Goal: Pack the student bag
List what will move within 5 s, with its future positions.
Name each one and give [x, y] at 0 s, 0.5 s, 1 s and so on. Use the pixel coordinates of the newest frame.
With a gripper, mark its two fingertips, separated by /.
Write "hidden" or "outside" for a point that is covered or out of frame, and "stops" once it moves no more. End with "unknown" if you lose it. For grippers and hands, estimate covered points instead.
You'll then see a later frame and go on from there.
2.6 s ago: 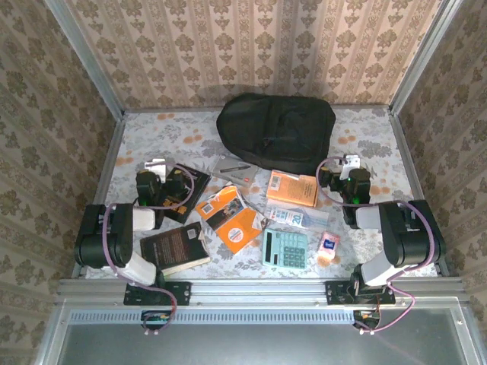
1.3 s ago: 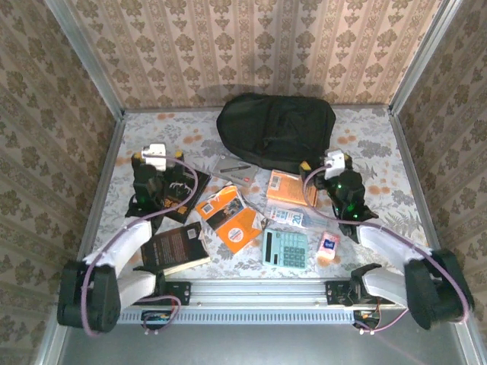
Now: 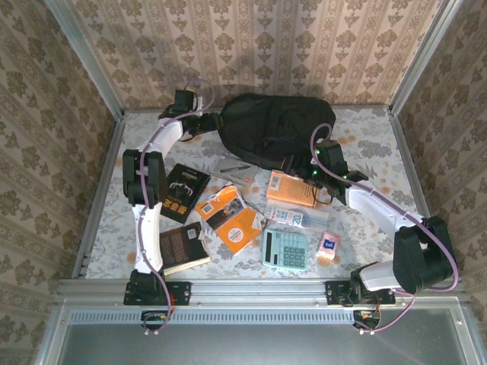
black backpack: [276, 132] [276, 132] [276, 132] [268, 130] [260, 127] [252, 144] [249, 156] stops
left gripper: [220, 116]/[223, 127] [221, 101]/[224, 110] [225, 115]/[228, 123] [222, 118]/[225, 127] [218, 122]/[223, 130] [220, 158]/[225, 166] [232, 189]/[235, 198] [257, 199]/[256, 210] [263, 185]/[261, 197] [265, 156]/[265, 169] [268, 150]/[269, 161]
right gripper: [285, 158]/[282, 169] [284, 160]/[279, 170] [286, 162]/[282, 172] [288, 150]/[284, 159] [289, 138]/[285, 147] [285, 144]/[281, 152] [284, 154]/[280, 163] [290, 165]/[287, 175] [292, 156]/[289, 166] [289, 142]/[286, 151] [289, 141]/[286, 149]

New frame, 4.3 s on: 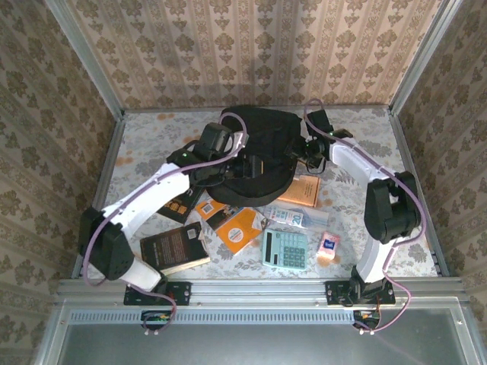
left gripper: [263, 161]/[263, 174] [268, 149]/[269, 160] [267, 150]/[268, 161] [267, 153]/[266, 163] [272, 158]/[263, 167] [275, 157]/[268, 167] [272, 156]/[269, 166] [269, 156]/[271, 166] [265, 159]/[268, 168] [259, 166]/[262, 176] [245, 172]/[247, 182]

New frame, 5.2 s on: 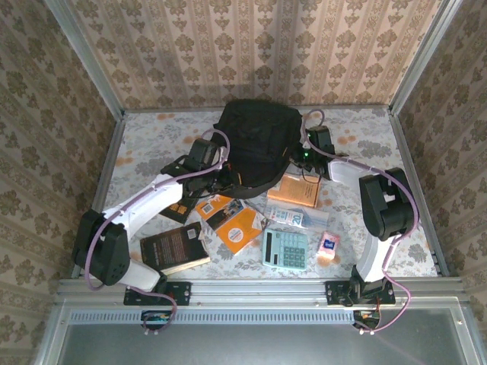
black backpack: [256, 148] [256, 148] [256, 147] [256, 147] [256, 146] [256, 146] [253, 146] [250, 146] [248, 145] [248, 144] [247, 141]
left gripper: [238, 174]/[240, 185] [248, 167]/[250, 181] [262, 163]/[263, 175] [260, 164]/[262, 175] [259, 165]/[261, 174] [258, 165]/[260, 174] [258, 170]/[259, 180] [261, 178]/[259, 188] [247, 170]/[247, 181] [238, 165]/[239, 176] [232, 159]/[234, 169]
right gripper: [287, 148]/[283, 157] [297, 144]/[293, 154] [284, 158]/[279, 167] [281, 163]/[276, 171] [278, 168]/[273, 175] [275, 173]/[270, 179] [275, 172]/[269, 178] [272, 171]/[268, 177] [269, 170]/[265, 177] [267, 165]/[264, 173] [269, 155]/[267, 163]

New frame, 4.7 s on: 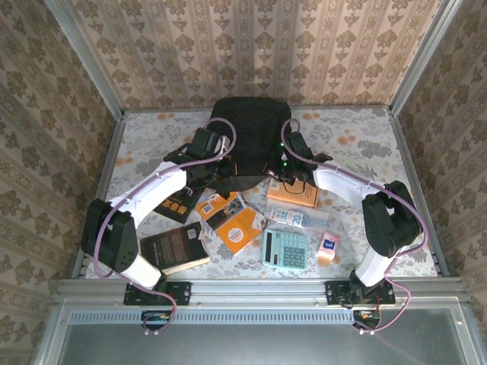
black backpack: [248, 144] [246, 140] [243, 135] [252, 134] [254, 134] [253, 134] stops
left gripper: [235, 163]/[237, 175] [229, 156]/[232, 166] [224, 148]/[228, 157] [248, 145]/[253, 153] [259, 144]/[263, 153] [260, 145]/[263, 155] [257, 146]/[259, 157] [255, 143]/[256, 155] stops
right gripper: [266, 163]/[264, 172] [271, 149]/[269, 158] [276, 135]/[275, 144] [282, 143]/[289, 159] [281, 147]/[285, 161] [276, 148]/[271, 155] [272, 149]/[268, 156] [269, 147]/[265, 155] [269, 148]/[266, 156] [272, 150]/[269, 158] [270, 152]/[268, 160]

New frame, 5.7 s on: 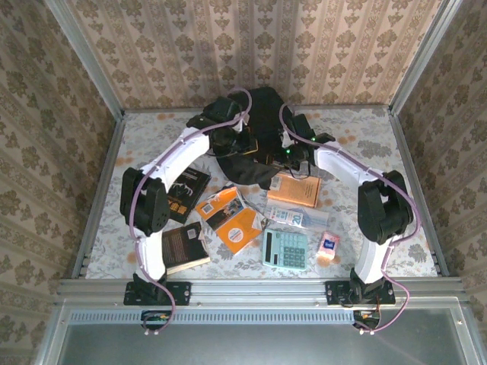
black backpack: [250, 137] [251, 139] [255, 139] [254, 136] [253, 135] [253, 135] [254, 134] [256, 132] [260, 130] stops
left gripper: [256, 139]/[257, 150] [255, 145]/[257, 155] [240, 149]/[243, 159] [229, 150]/[232, 159] [228, 143]/[231, 152] [233, 139]/[237, 147] [234, 139]/[238, 148] [228, 140]/[231, 148] [218, 139]/[220, 147] [218, 137]/[221, 146] [243, 130]/[246, 139]
right gripper: [268, 155]/[266, 163] [269, 158]/[269, 168] [275, 158]/[275, 168] [281, 151]/[281, 160] [280, 141]/[278, 150] [269, 145]/[272, 159] [257, 151]/[265, 170] [265, 149]/[267, 159] [276, 147]/[278, 155] [278, 147]/[276, 154] [276, 149]/[272, 155]

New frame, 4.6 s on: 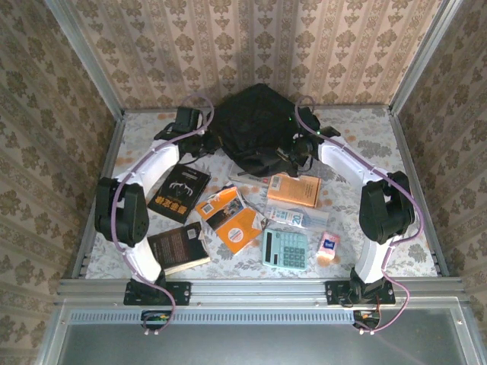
black backpack: [261, 130] [261, 130] [261, 130] [260, 130] [254, 128] [249, 126] [228, 125] [235, 155] stops
left gripper: [218, 137]/[221, 146] [250, 128]/[252, 137] [251, 134]/[254, 143] [249, 137]/[252, 147] [235, 133]/[239, 143] [222, 128]/[225, 139] [201, 132]/[204, 143] [191, 146]/[194, 157] [240, 148]/[237, 163] [271, 154]/[267, 167] [288, 160]/[281, 173]
right gripper: [279, 148]/[275, 154] [275, 150]/[272, 155] [275, 150]/[272, 155] [275, 148]/[271, 154] [273, 141]/[270, 149] [270, 134]/[268, 144] [253, 120]/[252, 132] [262, 181]/[259, 192] [286, 157]/[281, 167] [291, 160]/[287, 169] [291, 157]/[285, 166]

